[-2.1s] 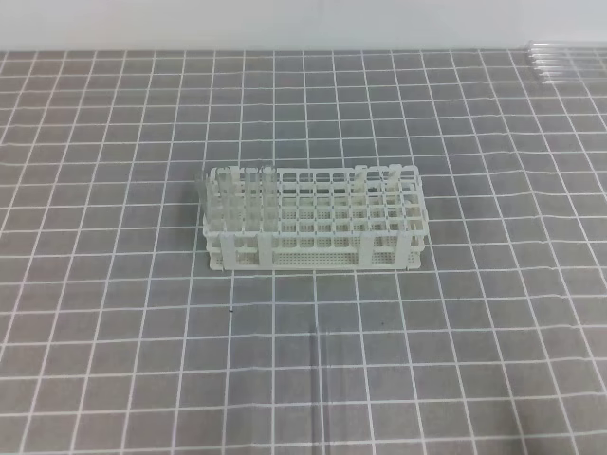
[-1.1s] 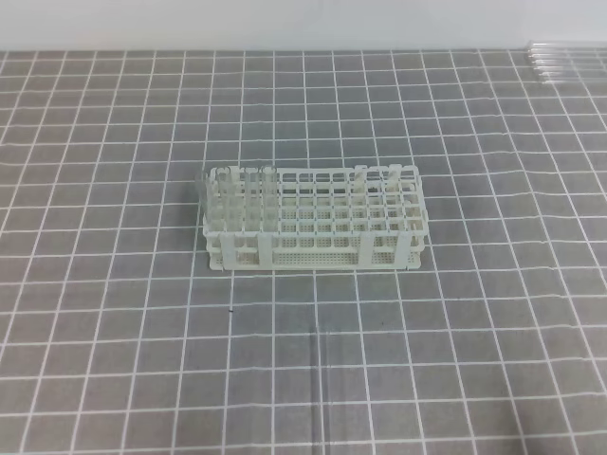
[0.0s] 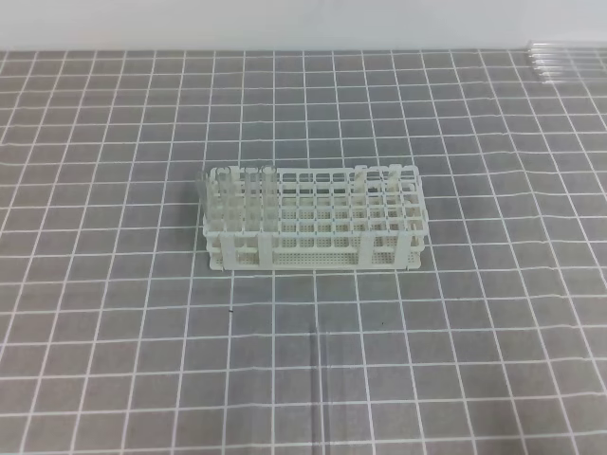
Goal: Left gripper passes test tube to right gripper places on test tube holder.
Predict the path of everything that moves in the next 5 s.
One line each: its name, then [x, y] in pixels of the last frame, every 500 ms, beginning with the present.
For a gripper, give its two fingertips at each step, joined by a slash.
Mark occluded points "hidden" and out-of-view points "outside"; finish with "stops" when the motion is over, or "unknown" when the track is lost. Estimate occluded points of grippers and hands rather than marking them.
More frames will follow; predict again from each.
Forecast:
left gripper: outside outside outside [79, 326]/[96, 357] [212, 348]/[235, 372] [313, 366]/[348, 386] [290, 370]/[356, 396] [275, 379]/[358, 408] [284, 397]/[349, 420] [293, 416]/[340, 432] [305, 427]/[325, 436]
right gripper: outside outside outside [594, 330]/[597, 317] [574, 348]/[576, 332] [558, 362]/[559, 344] [557, 363]/[558, 344] [555, 362]/[556, 343] [553, 363]/[554, 344] stops

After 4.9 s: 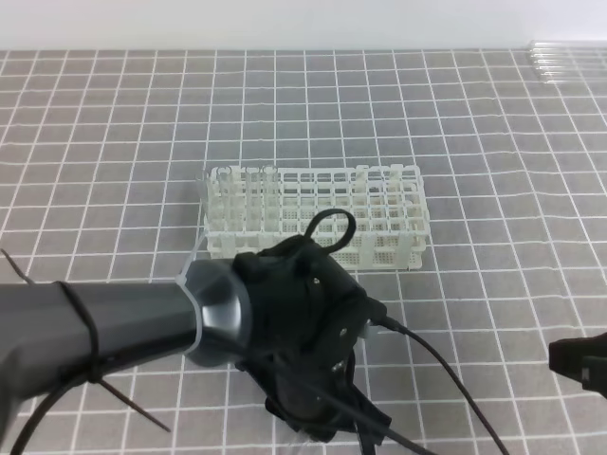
clear glass test tube: [327, 391] [333, 389] [362, 325] [257, 275] [239, 261] [245, 251] [260, 247] [276, 246] [293, 245] [297, 244] [299, 243]
left gripper: [305, 427]/[326, 436] [303, 427]/[321, 437] [329, 358]/[343, 371] [235, 313]/[255, 324] [231, 296]/[254, 306] [241, 282]/[264, 296] [255, 278]/[277, 292] [270, 275]/[291, 290] [285, 273]/[305, 288] [289, 271]/[309, 287] [289, 269]/[311, 287]
right gripper: [550, 365]/[551, 345] [547, 364]/[548, 343] [543, 378]/[544, 356] [534, 328]/[536, 305] [402, 291]/[400, 270] [364, 233]/[362, 210] [339, 216]/[354, 190] [311, 211]/[345, 182] [282, 207]/[337, 173] [267, 193]/[316, 166] [257, 178]/[292, 158]

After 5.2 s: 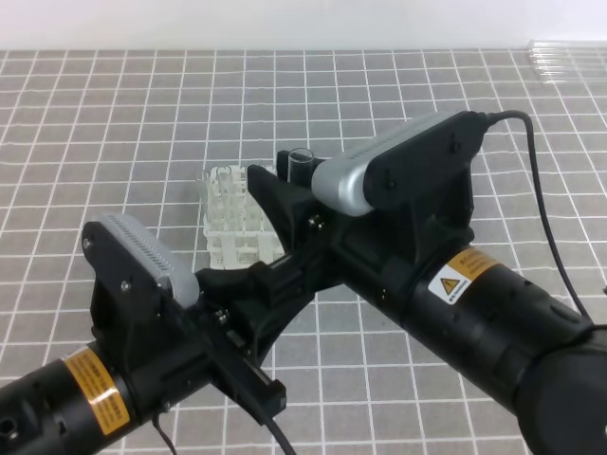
clear glass test tube: [300, 243] [301, 243] [317, 248] [342, 265] [345, 284] [345, 284] [348, 245] [352, 182] [322, 168] [300, 181] [298, 190]
left gripper: [289, 268]/[311, 287] [286, 263]/[316, 289] [220, 262]/[257, 299] [109, 326]/[124, 346] [88, 403]/[105, 425] [105, 423]/[121, 443] stops
right gripper: [252, 172]/[283, 155] [253, 173]/[275, 161] [267, 179]/[289, 167] [290, 199]/[311, 185] [292, 221]/[313, 206] [291, 222]/[312, 206] [302, 180]/[323, 166] [319, 112]/[340, 101] [293, 99]/[311, 90] [268, 116]/[285, 108] [267, 128]/[283, 120]

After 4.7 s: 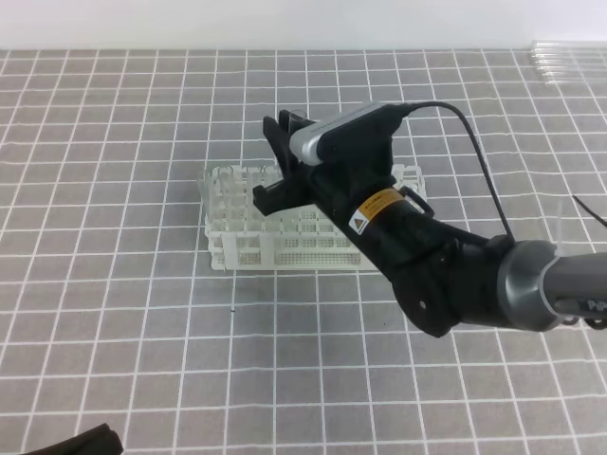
clear glass test tube: [299, 185] [297, 193] [295, 198] [290, 212] stops
right gripper: [267, 121]/[284, 114] [267, 132]/[283, 124] [264, 134]/[283, 125] [266, 131]/[293, 119] [332, 111]/[347, 96] [522, 166]/[539, 136] [594, 213]/[600, 190] outside outside outside outside

